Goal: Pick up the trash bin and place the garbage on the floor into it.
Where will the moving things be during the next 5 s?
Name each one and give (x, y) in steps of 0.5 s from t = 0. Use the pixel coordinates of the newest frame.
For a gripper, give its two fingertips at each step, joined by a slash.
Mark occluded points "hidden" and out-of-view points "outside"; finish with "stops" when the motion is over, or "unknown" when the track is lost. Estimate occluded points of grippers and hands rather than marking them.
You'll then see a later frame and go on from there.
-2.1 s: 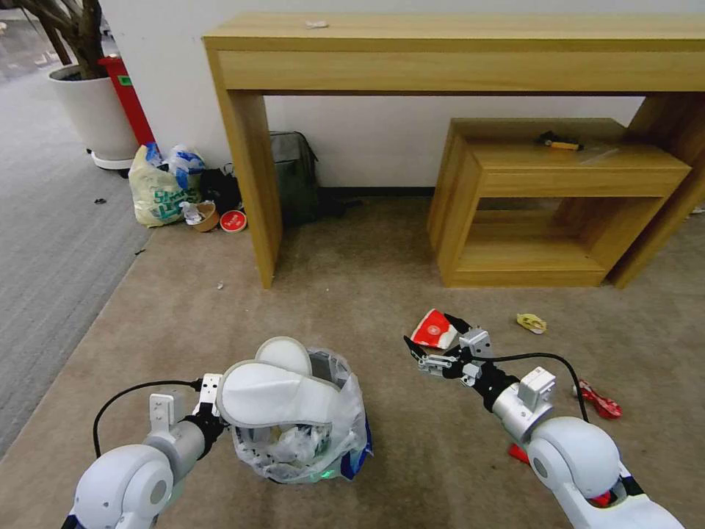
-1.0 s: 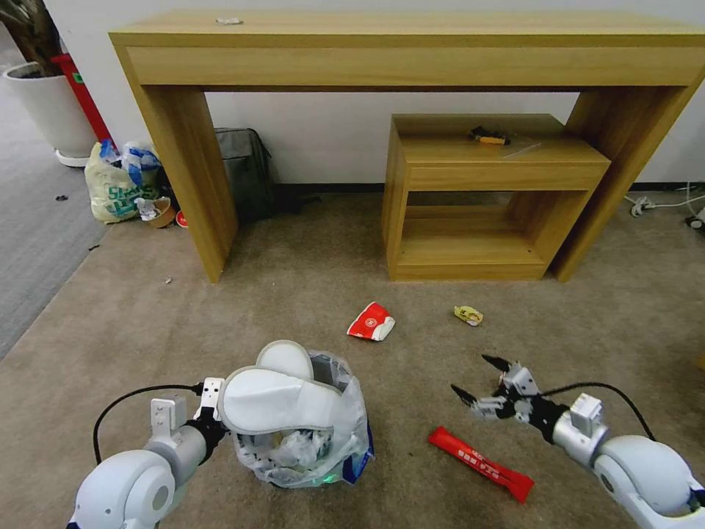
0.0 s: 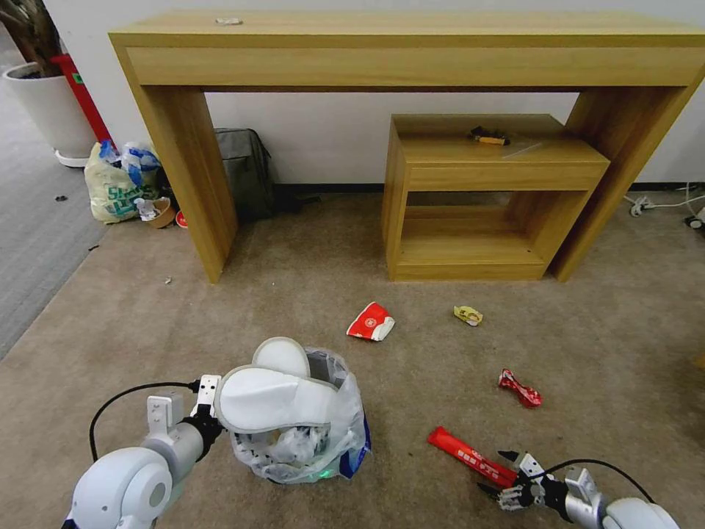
trash bin with plastic liner: (300, 417) (300, 417) (301, 417) (302, 417) (304, 414) (308, 411) stops
long red wrapper: (480, 463) (476, 457) (468, 430) (458, 388) (404, 321) (317, 334) (284, 358) (288, 371) (293, 369) (298, 374) (298, 374)
robot's left gripper: (256, 392)/(256, 392) (257, 392)/(258, 392) (257, 392)/(257, 392) (258, 392)/(258, 392) (261, 390)/(261, 390) (270, 386)/(270, 386) (271, 383)/(271, 383) (271, 378)/(271, 379) (269, 378)/(269, 378) (267, 380)/(267, 380) (263, 380)/(264, 380)
robot's right gripper: (502, 454)/(480, 486) (493, 459)/(479, 477) (482, 461)/(478, 465) (471, 433)/(471, 433) (413, 330)/(412, 330) (321, 355)/(321, 355) (294, 380)/(294, 380) (306, 384)/(304, 389) (323, 356)/(307, 387) (380, 304)/(345, 339) (471, 306)/(428, 321)

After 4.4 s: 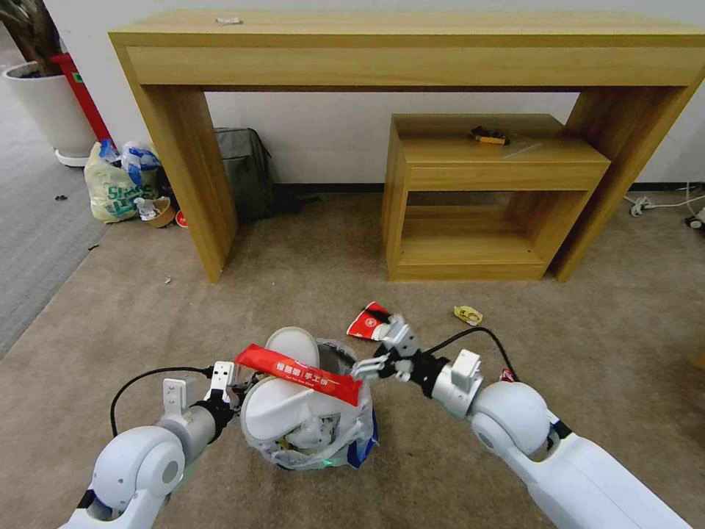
crushed red can: (520, 388) (520, 391) (521, 393) (525, 407) (533, 427) (539, 440) stops
flattened red paper cup: (371, 323) (371, 325) (371, 327) (372, 337) (375, 351) (377, 360) stops
small yellow wrapper: (468, 315) (468, 317) (468, 319) (470, 328) (475, 341) (478, 350) stops
robot's right gripper: (363, 312)/(331, 352) (459, 300)/(417, 317) (484, 306)/(440, 321) (476, 308)/(433, 323) (475, 310)/(432, 325) (504, 325)/(463, 342) (552, 390)/(518, 409) (569, 434)/(538, 449) (559, 429)/(528, 442) (545, 429)/(520, 439) (532, 436)/(522, 440)

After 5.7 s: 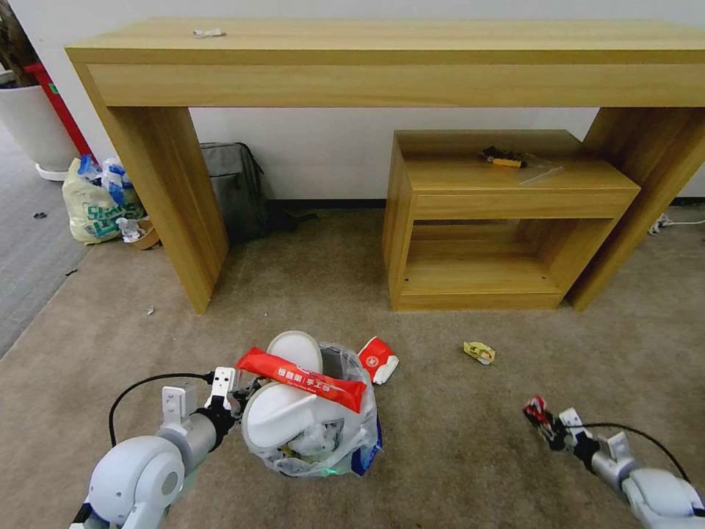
long red wrapper: (302, 379) (302, 378) (303, 373) (304, 369) (301, 365) (298, 364) (297, 364) (294, 365) (295, 367) stops
crushed red can: (544, 421) (491, 322) (376, 320) (319, 344) (316, 374) (322, 389) (323, 391) (321, 391) (321, 393) (333, 405) (332, 406)
robot's right gripper: (536, 418)/(530, 421) (471, 306)/(465, 310) (356, 295)/(349, 302) (296, 347)/(290, 355) (306, 366)/(298, 377) (322, 349)/(298, 383) (356, 313)/(323, 349) (425, 286)/(387, 306) (447, 286)/(408, 297) (446, 288)/(406, 299) (440, 288)/(401, 300)

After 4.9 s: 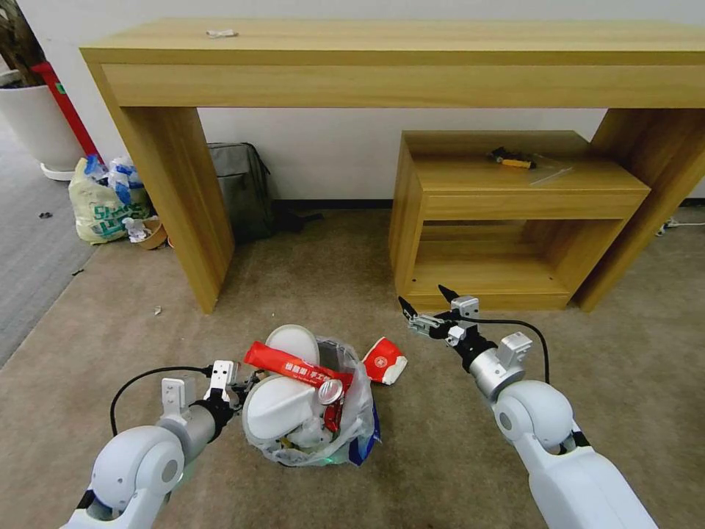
flattened red paper cup: (383, 363) (394, 364) (399, 378) (406, 397) (415, 411) (419, 417) (419, 417) (419, 417) (417, 416) (412, 417) (411, 416)
small yellow wrapper: hidden hidden (509, 367) (518, 382) hidden (538, 404) stops
robot's right gripper: (440, 288)/(401, 299) (435, 290)/(396, 301) (431, 292)/(392, 303) (428, 294)/(389, 305) (443, 300)/(405, 311) (472, 355)/(438, 366) (465, 397)/(435, 410) (445, 405)/(415, 413) (439, 405)/(410, 411) (432, 405)/(411, 408) (422, 407)/(417, 408)

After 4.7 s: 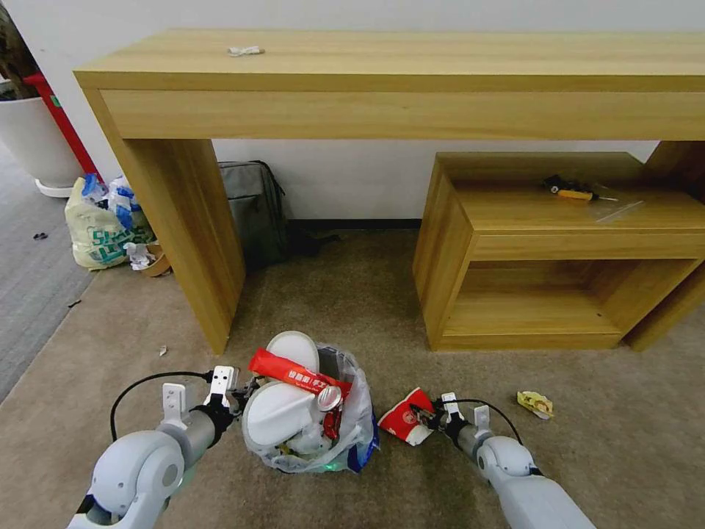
trash bin with plastic liner: (311, 409) (312, 408) (312, 408) (315, 407) (325, 403) (337, 397) (340, 395) (339, 394) (334, 396) (328, 401) (323, 406)
long red wrapper: (301, 376) (302, 375) (303, 374) (307, 373) (319, 369) (328, 368) (329, 369) (328, 367) (323, 370) (316, 375) (311, 378)
crushed red can: (331, 413) (332, 412) (333, 412) (336, 412) (346, 407) (356, 402) (359, 400) (358, 399) (355, 402) (349, 406) (345, 410)
flattened red paper cup: (410, 418) (412, 415) (430, 377) (426, 319) (382, 297) (343, 344) (335, 367) (336, 366) (332, 368) (326, 370) (322, 374)
robot's left gripper: (268, 384)/(268, 384) (269, 383)/(269, 383) (270, 383)/(270, 383) (272, 382)/(272, 382) (288, 375)/(288, 375) (300, 364)/(300, 364) (299, 362)/(299, 362) (297, 361)/(297, 361) (294, 363)/(294, 363) (285, 367)/(285, 367) (280, 376)/(280, 376)
robot's right gripper: (427, 406)/(412, 409) (426, 403)/(425, 404) (447, 361)/(447, 361) (449, 293)/(449, 293) (383, 277)/(383, 277) (348, 324)/(347, 324) (338, 349)/(338, 349) (345, 337)/(340, 347) (370, 308)/(349, 339) (416, 286)/(380, 314) (487, 312)/(444, 328)

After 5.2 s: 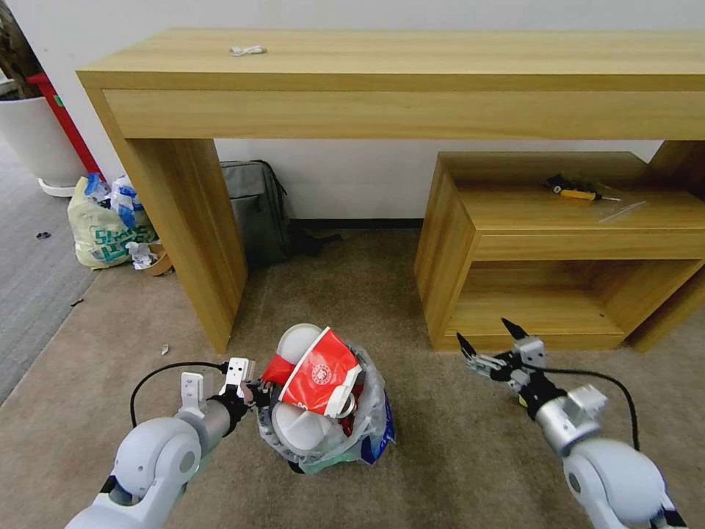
small yellow wrapper: (538, 404) (533, 405) (495, 406) (469, 407) (465, 407) (465, 407) (465, 406) (464, 405) (464, 387) (467, 346) (419, 310)
robot's right gripper: (507, 323)/(461, 338) (518, 334)/(471, 347) (516, 336)/(470, 350) (520, 349)/(480, 364) (518, 375)/(492, 400) (494, 384)/(471, 407) (476, 390)/(452, 411) (470, 398)/(453, 410) (462, 403)/(458, 406) (465, 361)/(465, 361) (411, 311)/(411, 311)

